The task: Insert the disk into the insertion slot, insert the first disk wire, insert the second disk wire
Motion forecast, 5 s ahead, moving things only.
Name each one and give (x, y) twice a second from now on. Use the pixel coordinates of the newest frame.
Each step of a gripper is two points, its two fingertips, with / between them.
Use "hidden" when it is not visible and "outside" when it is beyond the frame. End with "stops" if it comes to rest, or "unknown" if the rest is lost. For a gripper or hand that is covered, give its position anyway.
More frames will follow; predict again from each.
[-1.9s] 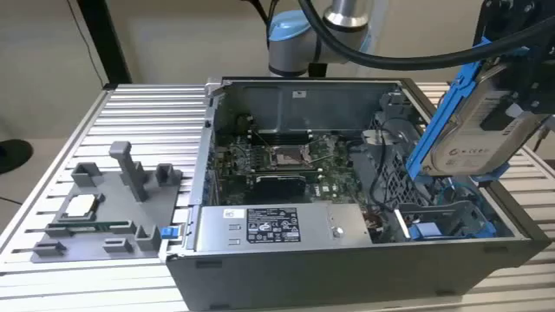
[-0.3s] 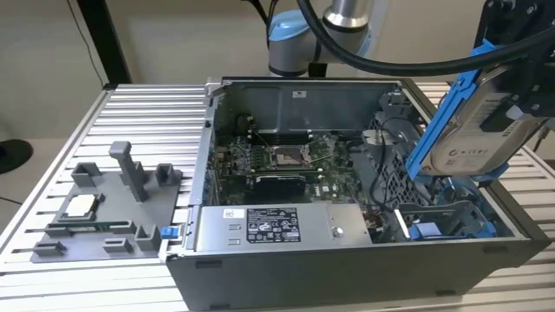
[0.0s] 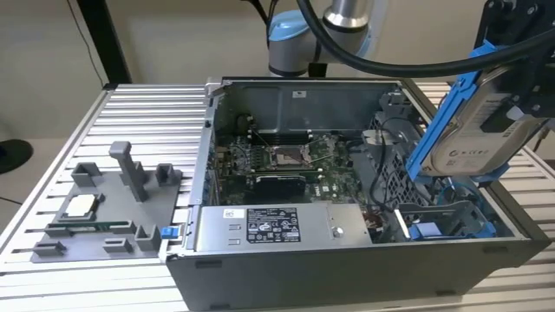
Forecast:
hard disk in blue caddy: (487, 119) (487, 119) (487, 120) (487, 121) (488, 128) (488, 135) (489, 141) (490, 146) (493, 151) stops
gripper: (483, 123)/(483, 123) (484, 123)/(484, 123) (484, 123)/(484, 123) (483, 125)/(483, 125) (483, 131)/(483, 131) (485, 139)/(485, 139) (485, 146)/(485, 146) (485, 152)/(485, 152) (488, 156)/(488, 156) stops

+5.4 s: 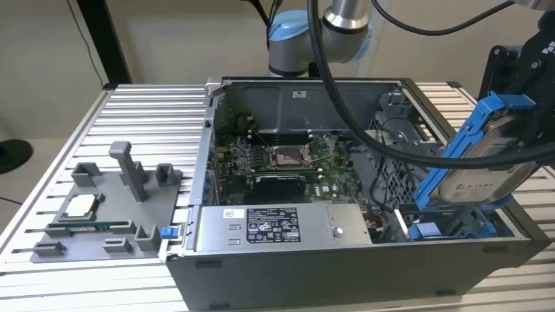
hard disk in blue caddy: (495, 154) (493, 157) (491, 162) (486, 167) (482, 171) (478, 175) (475, 179) (472, 182) (469, 185) (465, 190) (462, 195)
gripper: (490, 159)/(490, 159) (488, 161)/(488, 161) (485, 165)/(485, 165) (480, 169)/(480, 169) (476, 173)/(476, 173) (471, 176)/(471, 176) (468, 178)/(468, 178) (466, 180)/(466, 180) (463, 184)/(463, 184) (459, 188)/(459, 188) (455, 193)/(455, 193)

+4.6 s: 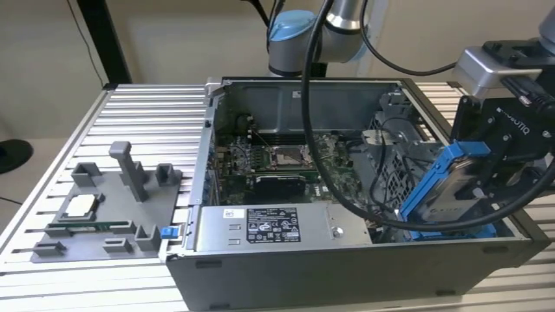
hard disk in blue caddy: (465, 191) (461, 196) (459, 199) (452, 208) (444, 218) (435, 227) (430, 233) stops
gripper: (458, 189)/(458, 189) (455, 194)/(455, 194) (452, 198)/(452, 198) (451, 199)/(451, 199) (451, 199)/(451, 199) (440, 168)/(475, 224) (440, 168)/(475, 224) (440, 168)/(474, 225) (441, 167)/(476, 223) (443, 163)/(479, 219) (443, 162)/(480, 219)

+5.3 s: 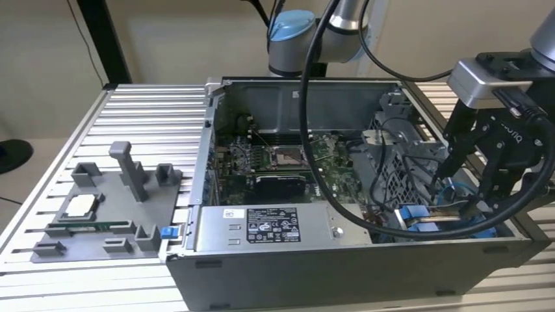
gripper: (443, 162)/(480, 219) (443, 162)/(480, 218) (444, 161)/(481, 217) (447, 157)/(484, 214) (451, 150)/(491, 207) (452, 146)/(492, 203) (446, 141)/(483, 195) (440, 138)/(476, 190) (439, 139)/(475, 190) (436, 139)/(471, 190) (434, 139)/(469, 190)

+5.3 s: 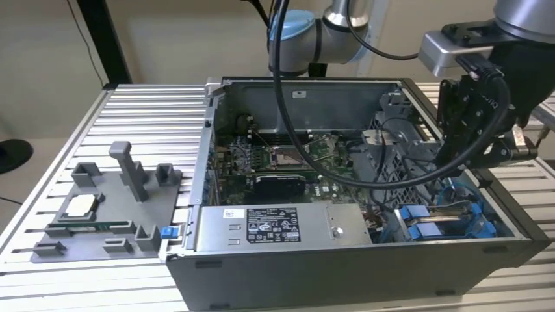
gripper: (435, 138)/(470, 189) (436, 138)/(471, 188) (436, 139)/(471, 188) (448, 168)/(448, 168) (448, 168)/(448, 168) (448, 168)/(448, 168) (450, 170)/(450, 170) (456, 174)/(456, 174) (460, 179)/(460, 179) (464, 183)/(464, 183) (466, 183)/(466, 183)

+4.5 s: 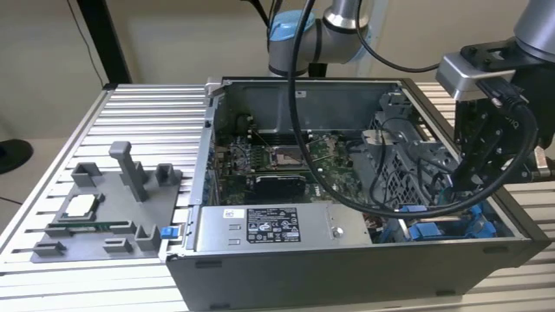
gripper: (464, 183)/(464, 183) (466, 183)/(466, 183) (466, 184)/(466, 184) (466, 184)/(466, 184) (467, 184)/(467, 184) (471, 184)/(471, 184) (471, 186)/(471, 186) (471, 189)/(471, 189) (467, 193)/(467, 193) (464, 196)/(464, 196) (462, 197)/(462, 197)

